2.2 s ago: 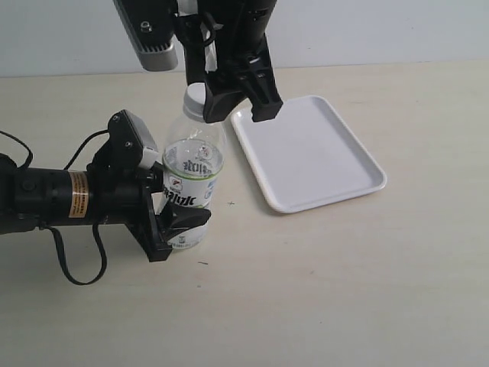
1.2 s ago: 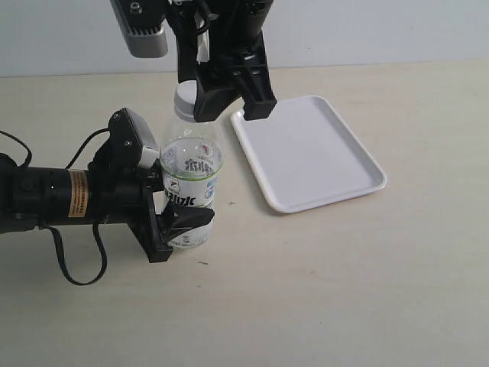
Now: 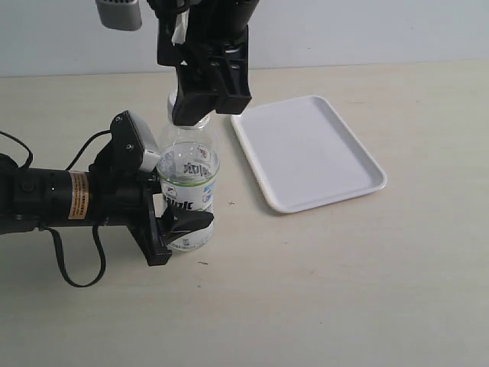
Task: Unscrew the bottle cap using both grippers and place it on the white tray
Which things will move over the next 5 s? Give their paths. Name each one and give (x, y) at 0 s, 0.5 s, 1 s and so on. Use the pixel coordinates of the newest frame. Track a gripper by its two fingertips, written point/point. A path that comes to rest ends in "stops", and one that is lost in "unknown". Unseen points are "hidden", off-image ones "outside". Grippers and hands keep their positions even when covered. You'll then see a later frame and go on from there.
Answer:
clear plastic bottle: (188, 176) (188, 176) (188, 176) (188, 176) (189, 176) (190, 175) (198, 175) (204, 174) stops
white bottle cap: (189, 106) (189, 106) (189, 106) (189, 106) (192, 105) (196, 105) (214, 103) (229, 102) stops
robot's right gripper: (181, 120)/(168, 62) (141, 60)/(198, 37) (154, 88)/(215, 72) (157, 108)/(214, 89) (165, 116)/(208, 101) (172, 118)/(203, 99) (192, 125)/(189, 93) (199, 105)/(199, 105) (194, 111)/(192, 104) (149, 103)/(148, 74) (184, 6)/outside

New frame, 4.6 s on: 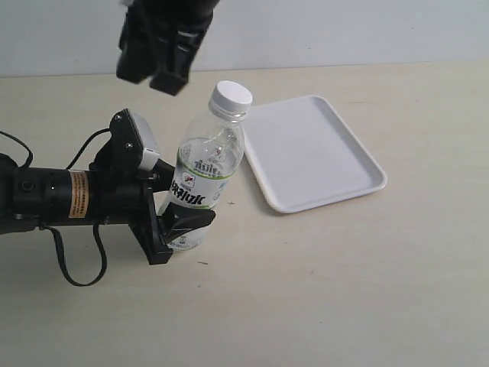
white bottle cap: (231, 98) (234, 102) (235, 104) (235, 104) (234, 104) (229, 104) (228, 105) (228, 107) (229, 107) (231, 107) (240, 106)
robot's right gripper: (126, 76)/(129, 46) (209, 28)/outside (205, 65)/(257, 33) (205, 55)/(260, 24) (251, 5)/outside (270, 34)/(330, 9) (205, 100)/(259, 88) (195, 105)/(249, 93) (199, 105)/(249, 93) (201, 111)/(245, 99) (206, 107)/(240, 98)

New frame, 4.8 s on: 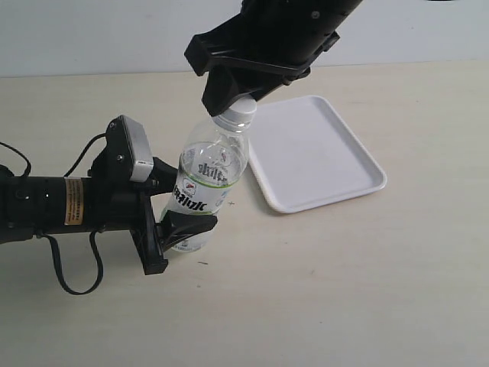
clear plastic bottle: (209, 175) (211, 176) (213, 176) (213, 175) (213, 175) (214, 175) (215, 174) (215, 174) (212, 169) (191, 162) (181, 162)
white bottle cap: (236, 106) (247, 106) (259, 92) (278, 43) (325, 68) (324, 139) (315, 161) stops
robot's left gripper: (203, 183)/(216, 221) (202, 181)/(216, 219) (202, 183)/(216, 221) (202, 183)/(216, 221) (203, 182)/(216, 221) (203, 182)/(216, 221) (203, 182)/(217, 220) (203, 182)/(217, 220) (202, 178)/(217, 216) (195, 175)/(212, 211) (177, 191)/(196, 221)
robot's right gripper: (207, 109)/(240, 100) (208, 105)/(240, 95) (226, 113)/(253, 95) (236, 43)/(267, 27) (326, 38)/(356, 28) (298, 153)/(322, 147) (296, 161)/(318, 155) (293, 162)/(321, 153) (291, 142)/(326, 133) (345, 79)/(355, 76) outside

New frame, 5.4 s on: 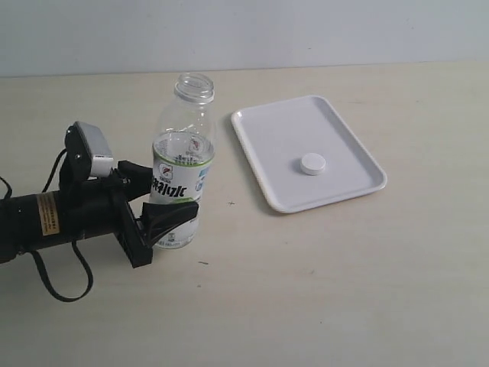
clear plastic bottle: (183, 164) (189, 158) (176, 160) (169, 161) stops
robot's left gripper: (180, 178)/(198, 209) (185, 172)/(203, 200) (189, 169)/(207, 197) (183, 164)/(214, 209) (176, 159)/(201, 210) (111, 149)/(136, 183) (117, 156)/(139, 189) (124, 170)/(126, 174) (74, 147)/(74, 147) (26, 125)/(26, 125) (24, 122)/(24, 122)

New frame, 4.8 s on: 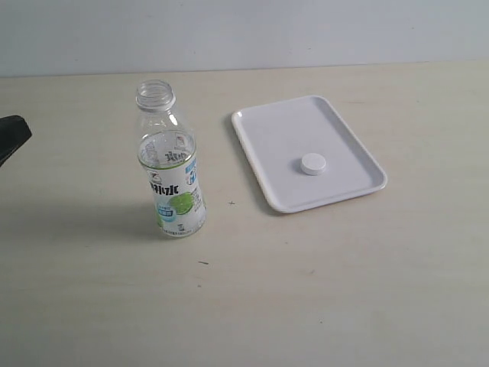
robot's left gripper: (24, 122)/(24, 122) (24, 122)/(25, 122) (25, 123)/(26, 124) (27, 126)/(27, 126) (27, 126)/(27, 126) (27, 126)/(27, 126) outside outside outside outside outside

